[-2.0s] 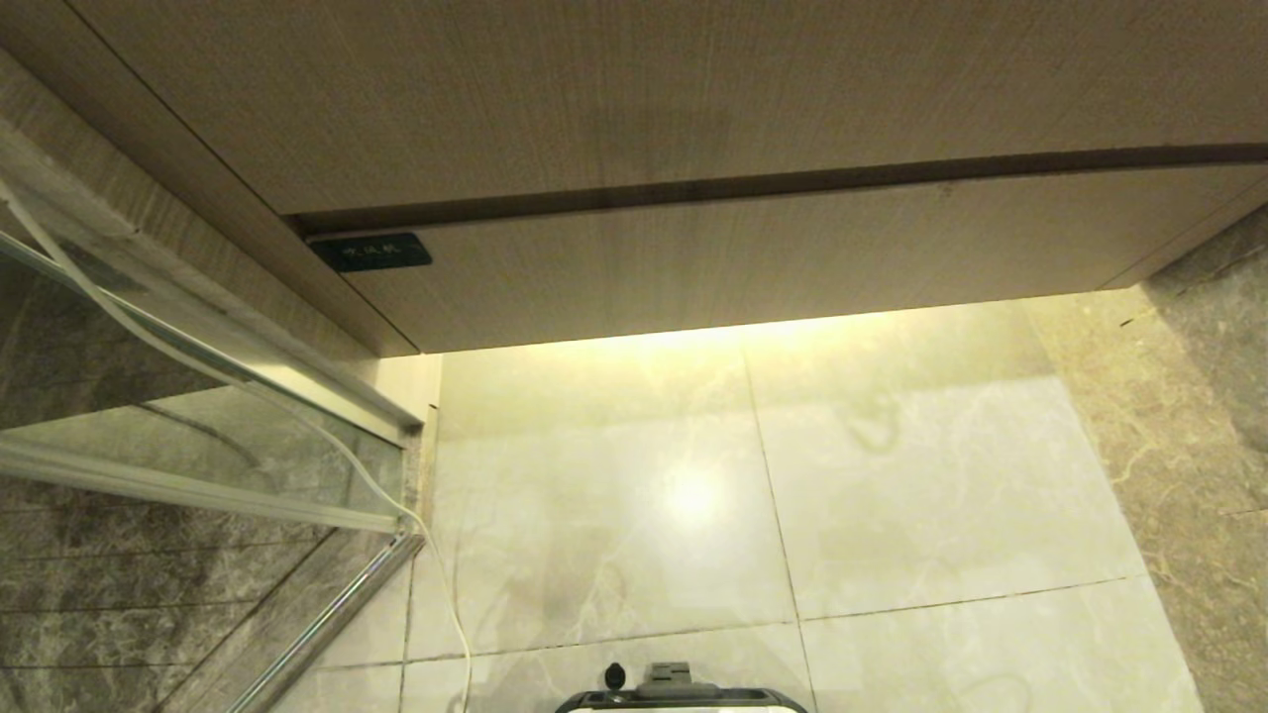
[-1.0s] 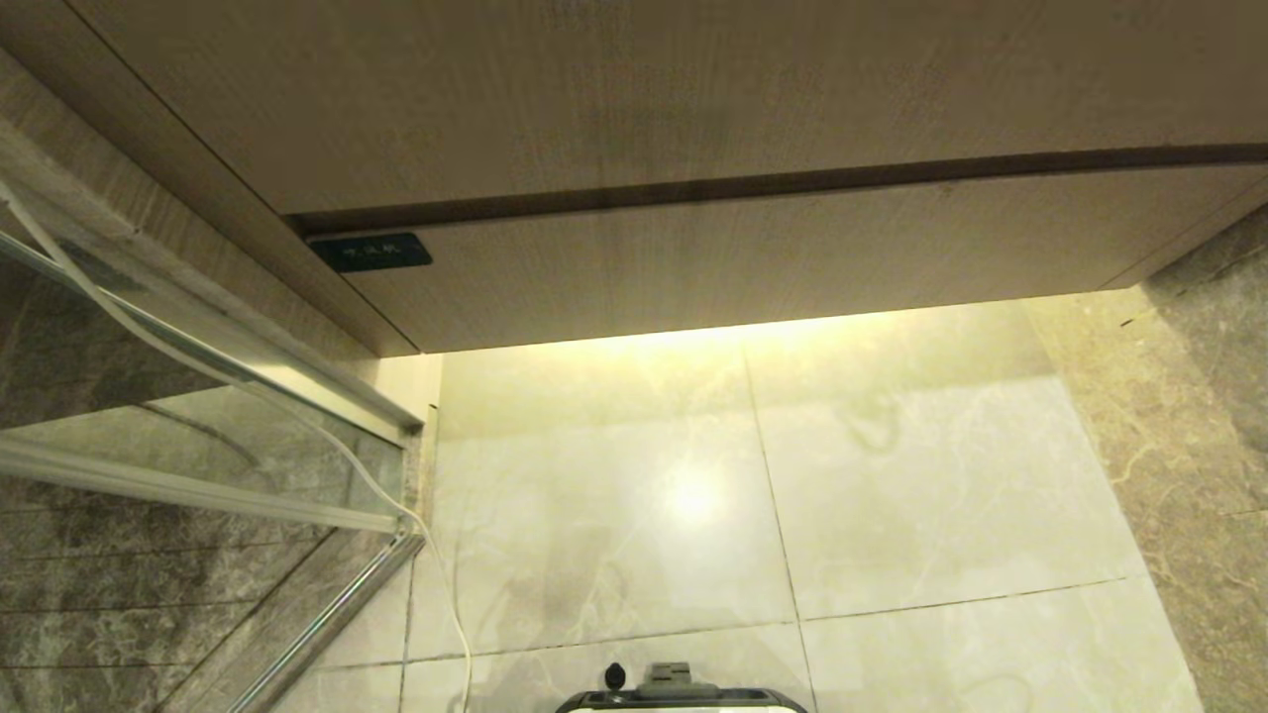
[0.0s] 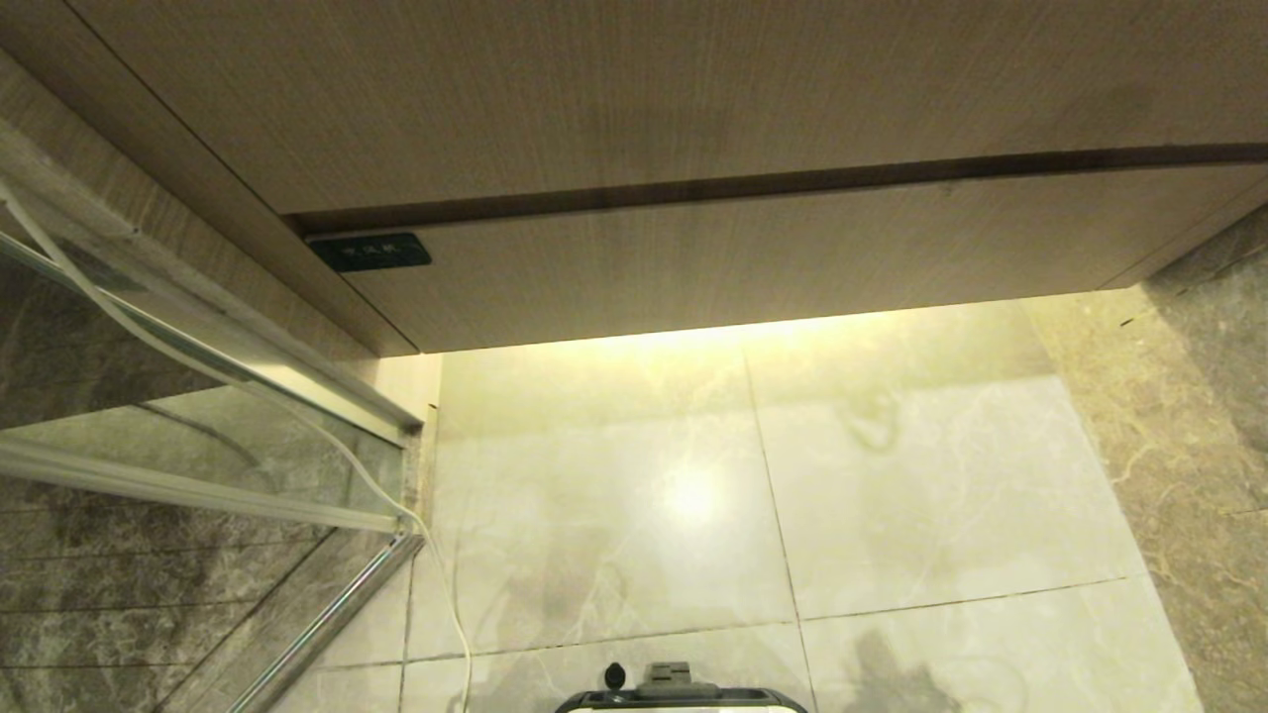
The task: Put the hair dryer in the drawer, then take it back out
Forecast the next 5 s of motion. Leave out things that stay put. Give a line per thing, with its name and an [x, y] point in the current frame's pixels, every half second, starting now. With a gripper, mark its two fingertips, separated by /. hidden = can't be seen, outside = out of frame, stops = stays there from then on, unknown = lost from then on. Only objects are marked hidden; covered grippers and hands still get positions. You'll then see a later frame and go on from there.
robot's right gripper: outside [1113, 428]/[1168, 349] [986, 338]/[1022, 233] [976, 283]/[1017, 176] [951, 285]/[993, 181] [928, 279]/[967, 180] [910, 293]/[947, 203] [909, 360]/[936, 275] [939, 373]/[967, 277] [956, 340]/[992, 226] [944, 337]/[967, 217]

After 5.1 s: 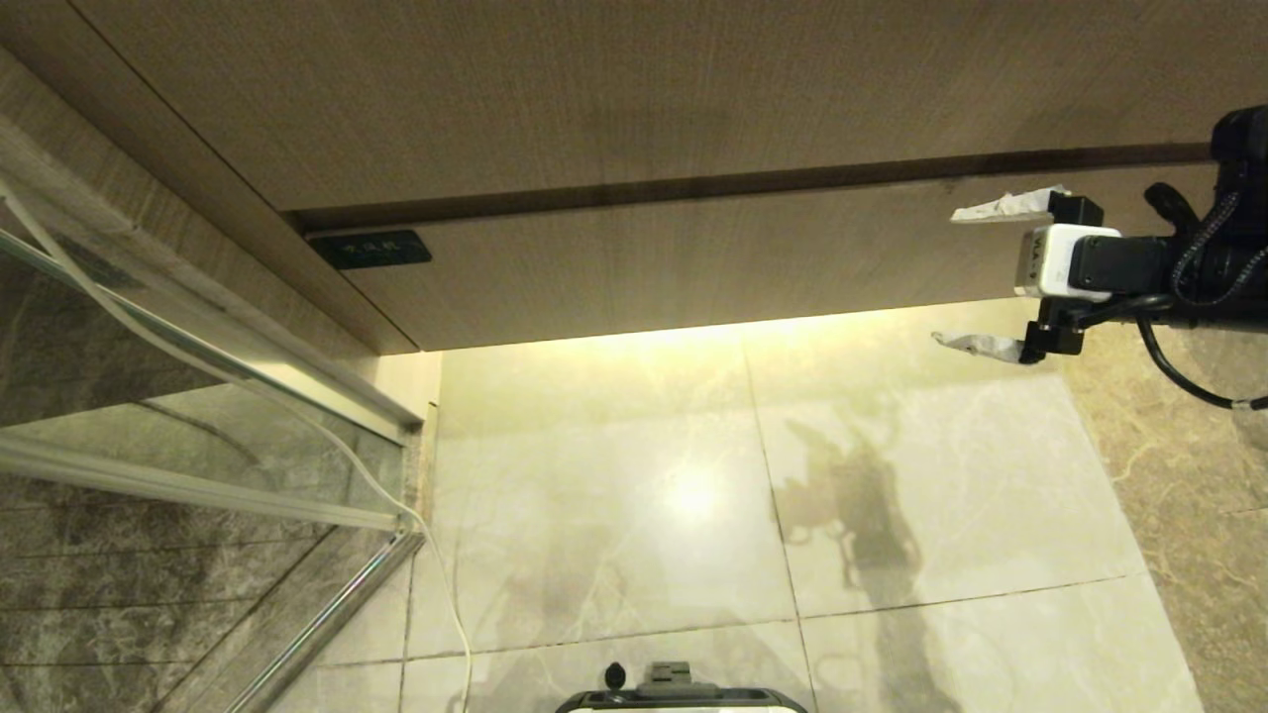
wooden drawer: [763, 254] [763, 254] [763, 254] [763, 254] [763, 254] [764, 261] [768, 294] [773, 328] [781, 374] [788, 420] [792, 453]
robot's right gripper: [940, 334]/[963, 214] [920, 290]/[946, 177] [910, 284]/[937, 177] [912, 267]/[943, 160] [905, 268]/[935, 167] [919, 301]/[946, 207] [939, 339]/[971, 251] [958, 367]/[988, 274] [1040, 416]/[1085, 307] [1170, 483]/[1245, 416] outside

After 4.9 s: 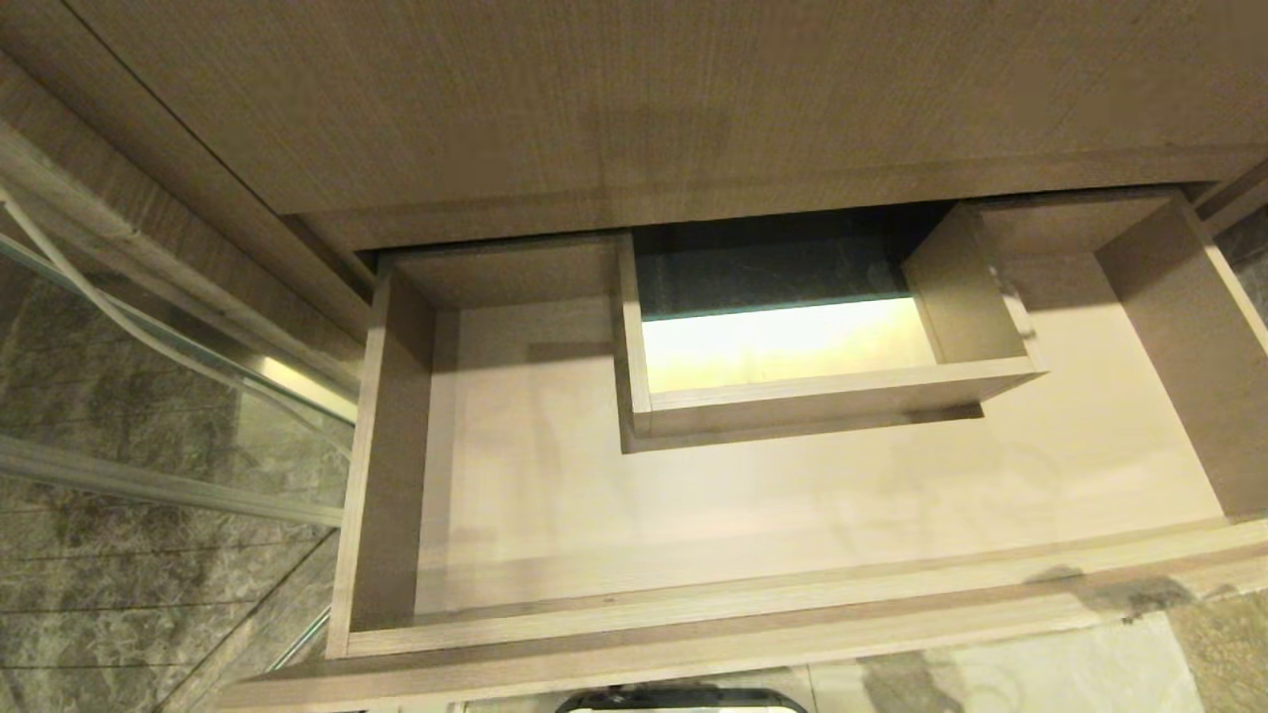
wooden drawer: [792, 454] [792, 452] [792, 452] [792, 452] [792, 452] [790, 452] [787, 457] [783, 462] [776, 468] [765, 474] [763, 484]
white hair dryer: hidden hidden hidden hidden hidden hidden hidden hidden hidden [1030, 20] [983, 76]

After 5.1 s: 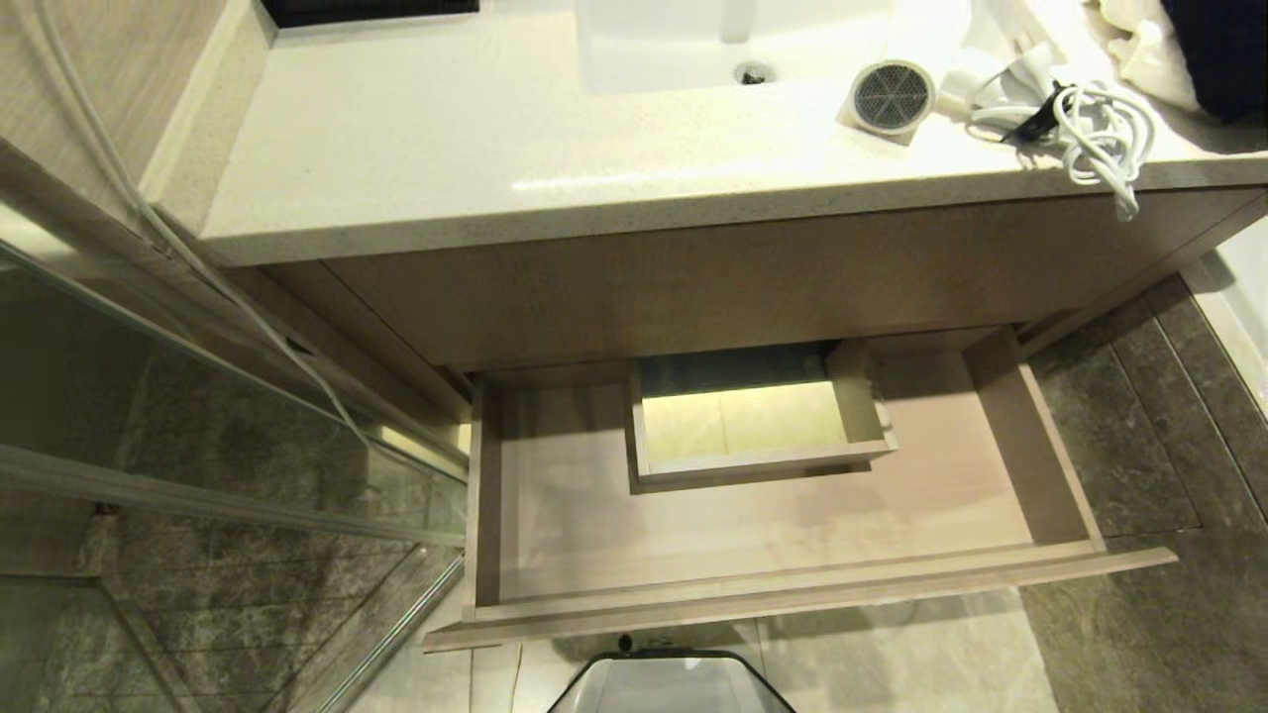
wooden drawer: [763, 485] [828, 504] [819, 501] [805, 496] [731, 484] [695, 480] [695, 481] [695, 486] [695, 511] [697, 549] [700, 589]
white hair dryer: [975, 85] [1133, 171] [1104, 167] [1062, 157] [869, 116] [777, 112] [771, 129] [768, 150] [777, 187] [789, 242] [801, 304]

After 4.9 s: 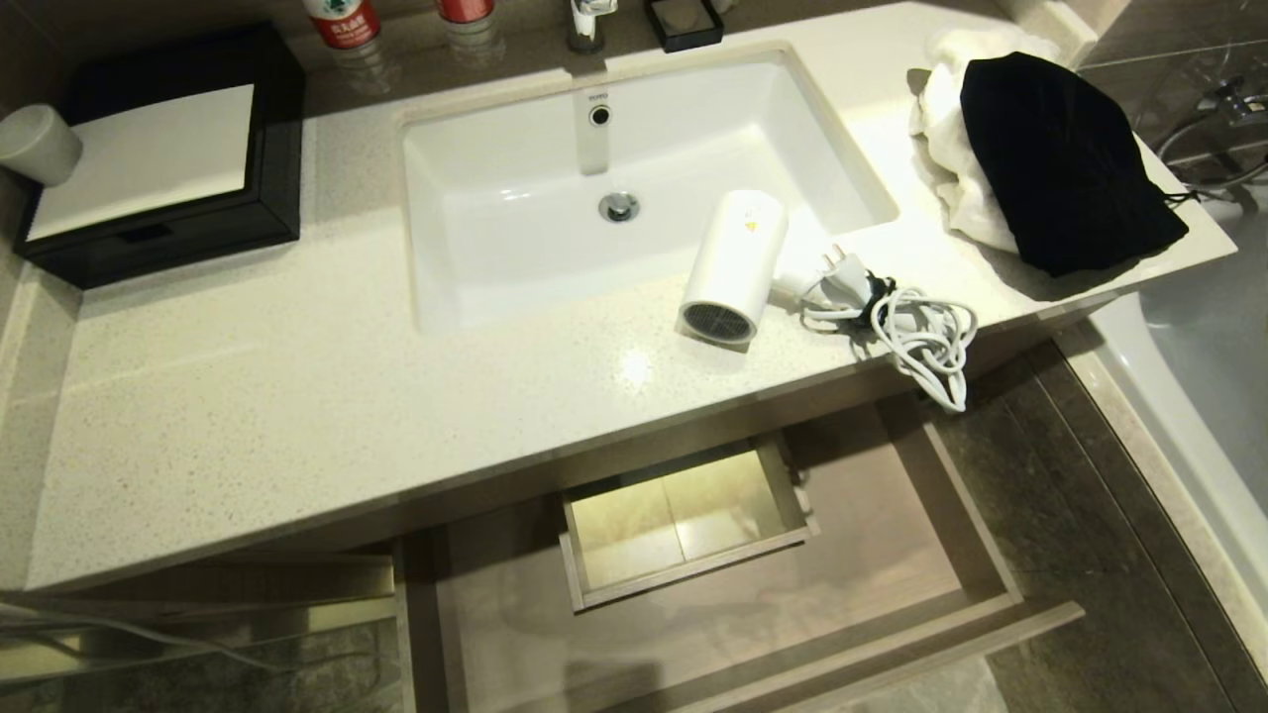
wooden drawer: [699, 582] [703, 606] [705, 620] stops
white hair dryer: [798, 291] [808, 339] [814, 368] stops
robot's right gripper: outside outside outside outside outside outside outside [1127, 459]/[1127, 456] [1064, 440]/[1067, 419] [974, 442]/[982, 374] [909, 440]/[919, 361]

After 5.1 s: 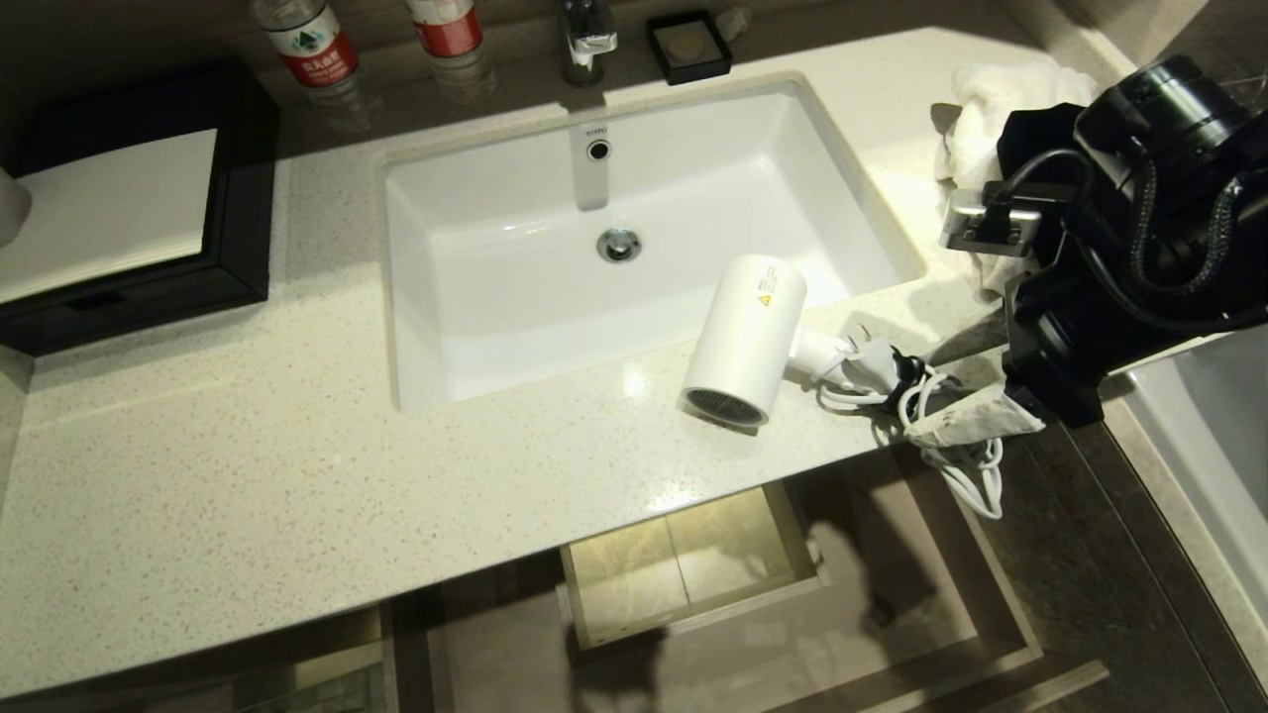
white hair dryer: [812, 366] [811, 366] [802, 364] [799, 366] [801, 346] [833, 304] [872, 313] [877, 346] [850, 339] stops
robot's right gripper: [905, 442]/[915, 362] [885, 463]/[897, 379] [870, 470]/[885, 390] [862, 447]/[875, 390] [864, 396]/[879, 355] [888, 355]/[910, 317] [933, 331]/[962, 295] [953, 390]/[979, 351] [920, 399]/[945, 360] [906, 425]/[941, 369] [934, 404]/[985, 339]

